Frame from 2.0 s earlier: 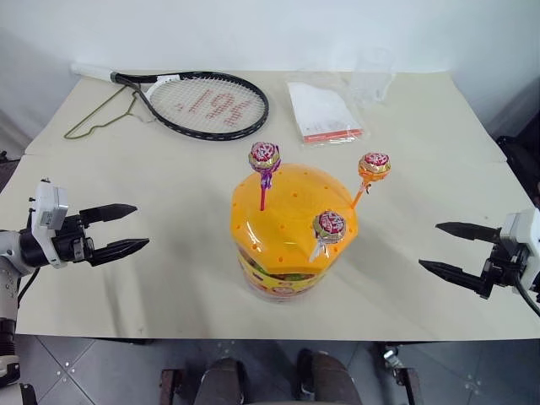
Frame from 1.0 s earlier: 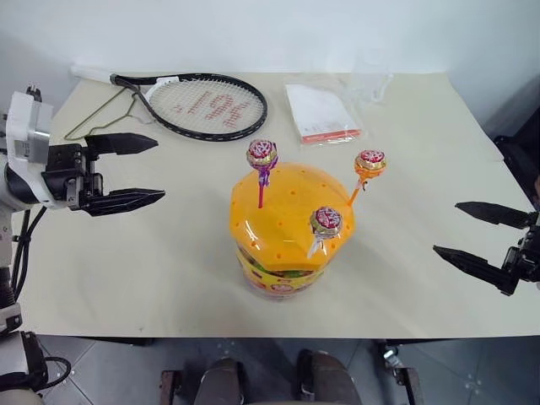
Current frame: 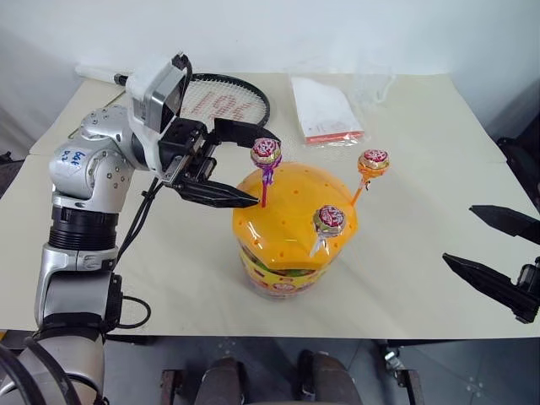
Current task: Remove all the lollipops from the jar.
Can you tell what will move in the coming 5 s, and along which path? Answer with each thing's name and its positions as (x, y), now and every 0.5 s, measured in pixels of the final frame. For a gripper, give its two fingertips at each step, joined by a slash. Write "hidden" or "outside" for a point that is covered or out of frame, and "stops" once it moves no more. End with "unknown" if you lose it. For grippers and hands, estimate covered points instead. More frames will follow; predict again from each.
purple lollipop: (266, 165) (267, 162) (253, 154) (187, 182) (131, 214) (123, 219) (117, 222) stops
orange lollipop: (370, 173) (372, 170) (373, 169) (375, 169) (376, 169) (374, 168) (373, 167) (373, 167) (373, 167) (375, 168) (381, 170)
left gripper: (281, 142)/(260, 201) (282, 159)/(273, 187) (268, 164)/(266, 172) (197, 188)/(193, 194) (138, 216)/(132, 221) (143, 194)/(144, 200) (154, 170)/(161, 176) (195, 101)/(204, 138) (185, 135)/(174, 183) (183, 154)/(170, 204) (183, 162)/(169, 215)
right gripper: (469, 208)/(442, 256) (468, 207)/(443, 258) (461, 206)/(440, 260) (452, 197)/(434, 250) (440, 191)/(424, 242) (442, 184)/(426, 234) (446, 177)/(429, 226) (447, 186)/(429, 240) (406, 180)/(395, 239) (365, 160)/(358, 207) (349, 172)/(347, 188)

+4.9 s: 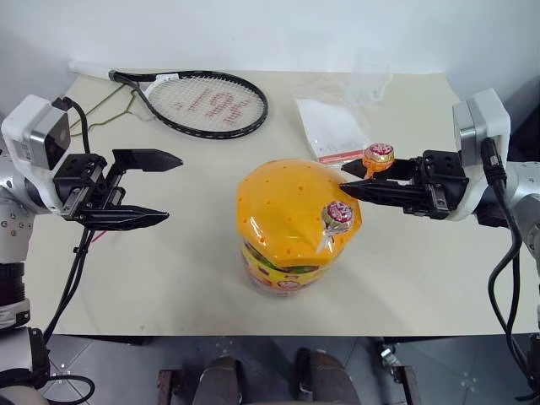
orange lollipop: (375, 166) (406, 183) (437, 201) (438, 218) (424, 228) (415, 234) (415, 234) hidden hidden (415, 234) (415, 234)
white lollipop: (336, 222) (337, 220) (339, 219) (339, 219) (339, 219) (339, 219) (339, 219) (340, 219) (343, 220) (373, 167) (468, 87)
left gripper: (183, 162)/(170, 215) (180, 162)/(168, 215) (177, 162)/(166, 214) (174, 162)/(163, 214) (172, 164)/(161, 217) (166, 161)/(156, 213) (162, 163)/(154, 215) (163, 159)/(155, 213) (165, 157)/(157, 211) stops
right gripper: (341, 168)/(339, 186) (380, 187)/(378, 198) (418, 206)/(417, 211) (432, 207)/(426, 215) (438, 179)/(421, 201) (405, 167)/(387, 206) (346, 187)/(344, 241) (319, 208)/(329, 274) (309, 226)/(314, 256) (321, 187)/(321, 194) (424, 110)/(423, 117)

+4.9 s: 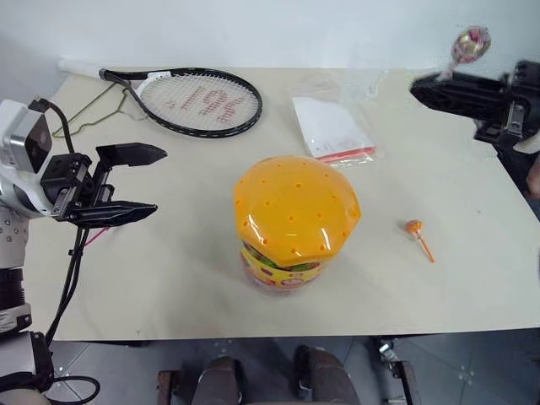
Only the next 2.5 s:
white lollipop: (462, 57) (493, 207) (479, 220) (472, 227) (469, 235) (467, 240)
left gripper: (168, 154)/(158, 207) (162, 151)/(151, 206) (154, 161)/(144, 214) (152, 169)/(147, 216) (155, 179)/(161, 212) (156, 196)/(170, 219)
right gripper: (412, 83)/(410, 90) (475, 219)/(473, 222) (469, 241)/(465, 244) (460, 240)/(451, 249) (445, 216)/(430, 239) (425, 205)/(406, 240)

